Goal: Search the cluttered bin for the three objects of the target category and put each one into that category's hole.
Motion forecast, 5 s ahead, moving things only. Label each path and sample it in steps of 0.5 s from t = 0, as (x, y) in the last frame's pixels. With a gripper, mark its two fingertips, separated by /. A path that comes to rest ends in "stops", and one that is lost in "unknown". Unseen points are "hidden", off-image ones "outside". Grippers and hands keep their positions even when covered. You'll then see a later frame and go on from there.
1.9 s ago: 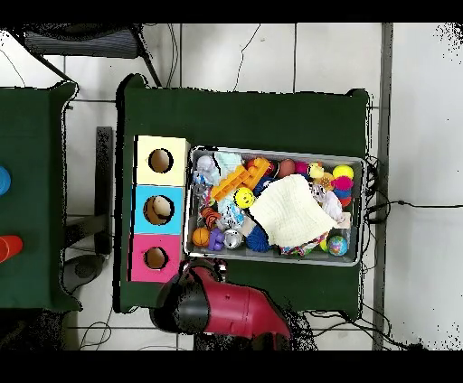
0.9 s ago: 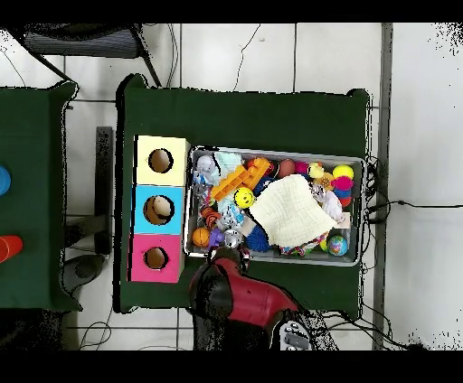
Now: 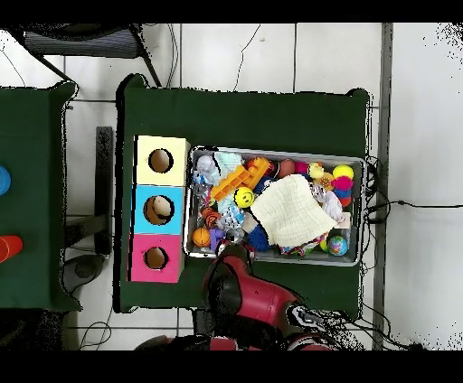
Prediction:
gripper: (233, 235)/(246, 238) (230, 229)/(242, 233) (229, 229)/(241, 233) (228, 241)/(241, 245) (232, 237)/(246, 241) (233, 224)/(246, 228) (220, 235)/(232, 239) (217, 231)/(229, 235) (215, 230)/(227, 234) (219, 226)/(231, 230) (229, 222)/(240, 227)

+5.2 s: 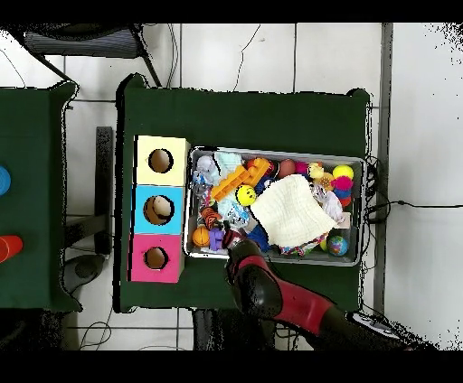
gripper: (229, 224)/(240, 229) (223, 226)/(234, 230) (222, 221)/(233, 226) (216, 223)/(226, 228) (213, 219)/(223, 223) (210, 217)/(221, 222) (207, 217)/(218, 221) (206, 218)/(217, 223) (207, 217)/(218, 221) (207, 218)/(218, 222) (210, 214)/(221, 218)

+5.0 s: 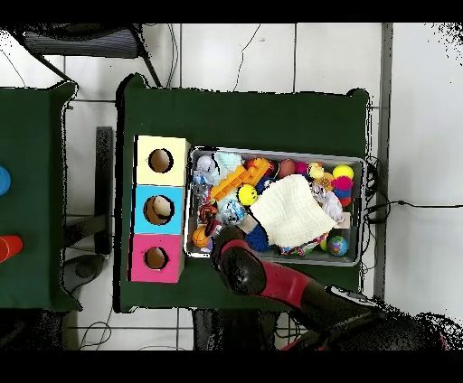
blue and white plastic wrapper: (231, 212) (234, 209) (237, 207) (237, 207) (237, 207) (237, 209) (237, 211) (225, 215) (209, 218) (198, 232) (192, 259)
gripper: (210, 214)/(221, 218) (214, 211)/(225, 215) (221, 208)/(233, 212) (228, 205)/(240, 210) (234, 206)/(239, 208) (235, 207)/(239, 208) (235, 212)/(239, 214) (225, 221)/(230, 223) (216, 218)/(221, 220) (203, 236)/(208, 238) (201, 271)/(206, 272)

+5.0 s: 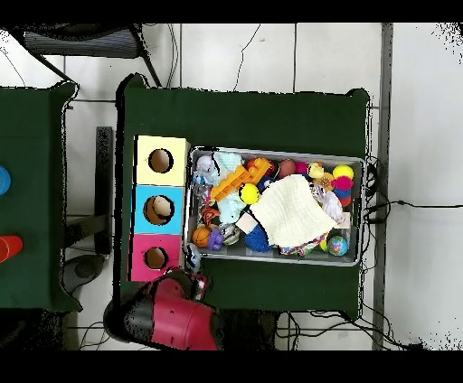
blue and white plastic wrapper: (192, 259) (199, 263) (198, 257) (189, 241) (179, 226) (174, 205) (175, 200) (181, 216) (179, 228) (172, 230) (171, 229)
gripper: (201, 271)/(206, 272) (211, 278)/(215, 279) (208, 267)/(212, 269) (195, 249)/(199, 253) (187, 237)/(191, 240) (178, 209)/(182, 212) (179, 199)/(184, 202) (183, 218)/(187, 221) (181, 226)/(185, 230) (172, 229)/(176, 233) (171, 229)/(175, 232)

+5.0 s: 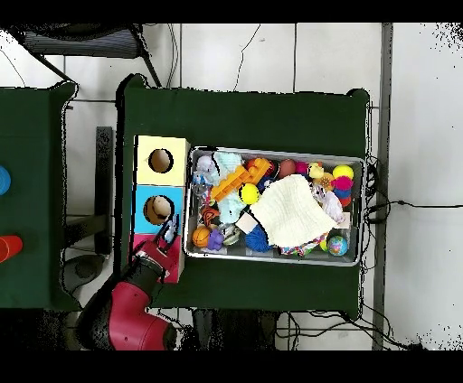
blue and white plastic wrapper: (171, 229) (171, 220) (168, 212) (159, 207) (152, 204) (153, 199) (156, 197) (159, 198) (162, 199) (166, 206) (168, 207)
gripper: (171, 229)/(175, 232) (172, 220)/(176, 224) (168, 212)/(172, 215) (156, 207)/(160, 210) (151, 203)/(155, 206) (153, 197)/(157, 201) (155, 196)/(159, 200) (159, 197)/(163, 201) (161, 198)/(165, 201) (160, 203)/(170, 213) (161, 203)/(170, 214)

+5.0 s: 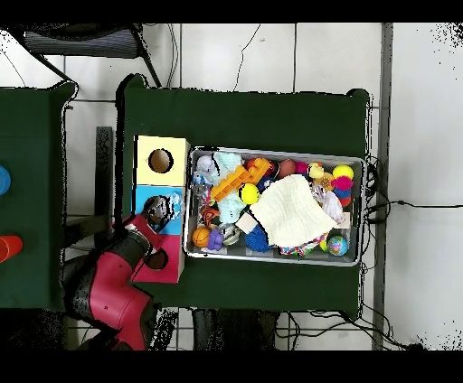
blue and white plastic wrapper: (168, 207) (169, 203) (169, 203) (167, 205) (163, 208) (161, 209) (161, 209) (160, 209) (158, 210) hidden hidden
gripper: (160, 204)/(170, 214) (163, 200)/(172, 211) (163, 199)/(173, 210) (161, 201)/(171, 212) (154, 207)/(164, 218) (151, 209)/(161, 220) (152, 209)/(162, 220) (153, 209)/(162, 221) (152, 223)/(161, 235) (153, 225)/(162, 238) (174, 217)/(183, 230)

